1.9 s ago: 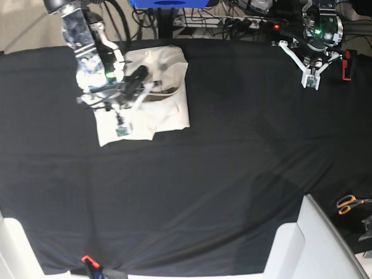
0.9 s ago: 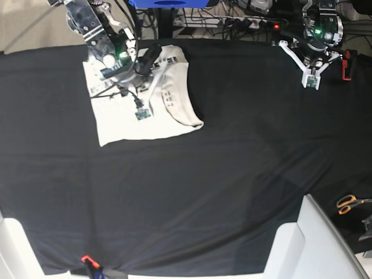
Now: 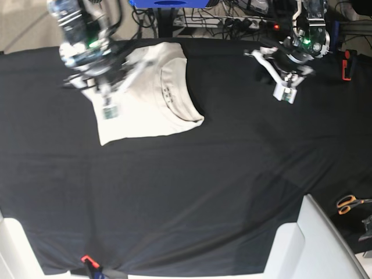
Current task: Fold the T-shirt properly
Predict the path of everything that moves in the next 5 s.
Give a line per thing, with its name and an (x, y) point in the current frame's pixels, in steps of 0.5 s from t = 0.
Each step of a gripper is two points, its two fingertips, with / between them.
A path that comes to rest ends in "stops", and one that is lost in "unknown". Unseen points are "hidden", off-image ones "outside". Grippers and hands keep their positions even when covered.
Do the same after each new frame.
white T-shirt: (142, 94) (142, 94) (141, 95) (139, 96) (142, 95) (153, 94) (164, 93) (170, 108) (171, 118) (164, 115) (166, 116)
robot's left gripper: (268, 82)/(260, 80) (234, 91)/(208, 81) (190, 96)/(166, 88) (175, 105)/(153, 98) (163, 96)/(157, 94) (161, 98)/(159, 97) (182, 100)/(180, 98) (191, 125)/(190, 121) (156, 137)/(157, 133) (155, 136)/(156, 131) (163, 138)/(164, 133)
robot's right gripper: (124, 93)/(123, 93) (74, 101)/(72, 101) (75, 92)/(73, 92) (71, 93)/(69, 92) stops

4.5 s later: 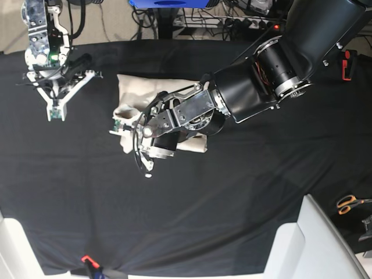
white T-shirt: (164, 115) (166, 116) (168, 117) (170, 119) (170, 120) (170, 122) (171, 123) (171, 124) (171, 124) (173, 129) (177, 134)
robot's left gripper: (155, 136)/(156, 131) (163, 138)/(164, 133) (168, 146)/(168, 138) (172, 164)/(173, 147) (180, 168)/(180, 152) (179, 169)/(179, 153) (161, 167)/(161, 151) (164, 162)/(164, 146) (166, 166)/(166, 150) (175, 177)/(173, 161) (186, 180)/(184, 165)
robot's right gripper: (70, 94)/(69, 94) (71, 93)/(69, 93) (72, 93)/(70, 93) (73, 92)/(71, 92) (74, 92)/(72, 92) (120, 99)/(118, 100) (144, 110)/(142, 111) (160, 123)/(158, 124) (151, 131)/(149, 131) (148, 154)/(146, 155) (156, 167)/(154, 168)

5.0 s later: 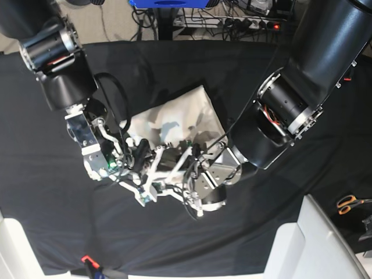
white T-shirt: (177, 134) (179, 135) (181, 136) (182, 136) (183, 137) (185, 140) stops
robot's left gripper: (186, 180)/(184, 165) (193, 179)/(190, 164) (199, 182)/(187, 151) (216, 186)/(202, 156) (218, 195)/(203, 166) (233, 207)/(211, 184) (229, 199)/(204, 184) (220, 164)/(220, 163) (181, 140)/(181, 140) (173, 97)/(173, 97) (165, 118)/(164, 118)
robot's right gripper: (156, 167)/(154, 168) (178, 176)/(177, 177) (189, 181)/(188, 183) (196, 184)/(194, 186) (168, 170)/(166, 172) (158, 146)/(156, 148) (159, 148)/(157, 149) (113, 141)/(111, 142) (117, 126)/(115, 127) (112, 120)/(110, 121) (112, 118)/(110, 119)

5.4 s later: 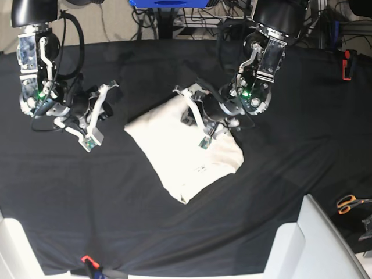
white T-shirt: (185, 142) (186, 139) (186, 138) (186, 138) (186, 138) (186, 138) (186, 138) (186, 138) (186, 138) (178, 136) (170, 133)
robot's left gripper: (184, 121)/(184, 121) (193, 109)/(193, 109) (216, 92)/(202, 89) (208, 81)/(186, 75) (271, 86)/(249, 83) (275, 85)/(253, 83) stops
robot's right gripper: (112, 117)/(110, 119) (112, 119)/(110, 121) (112, 117)/(110, 119) (113, 116)/(111, 117) (114, 139)/(102, 130) (122, 137)/(113, 125) (128, 133)/(121, 125) (135, 137)/(128, 128) (132, 133)/(132, 132) (120, 128)/(119, 127) (116, 115)/(116, 114)

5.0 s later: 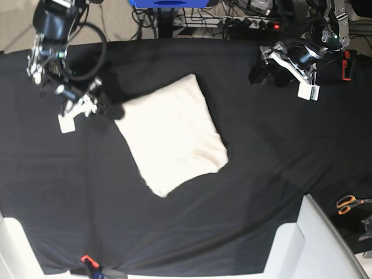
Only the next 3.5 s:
white T-shirt: (170, 133) (152, 123) stops
robot's left gripper: (275, 85)/(254, 83) (277, 83)/(254, 80) (276, 89)/(253, 85) (276, 91)/(253, 87) (276, 90)/(253, 86) (253, 31)/(253, 30) outside (215, 16)/(214, 16)
robot's right gripper: (116, 115)/(116, 114) (104, 95)/(104, 94) (106, 92)/(105, 91) (111, 90)/(110, 89) (106, 96)/(97, 84) (65, 26)/(64, 24) (116, 0)/outside (125, 9)/(124, 9)

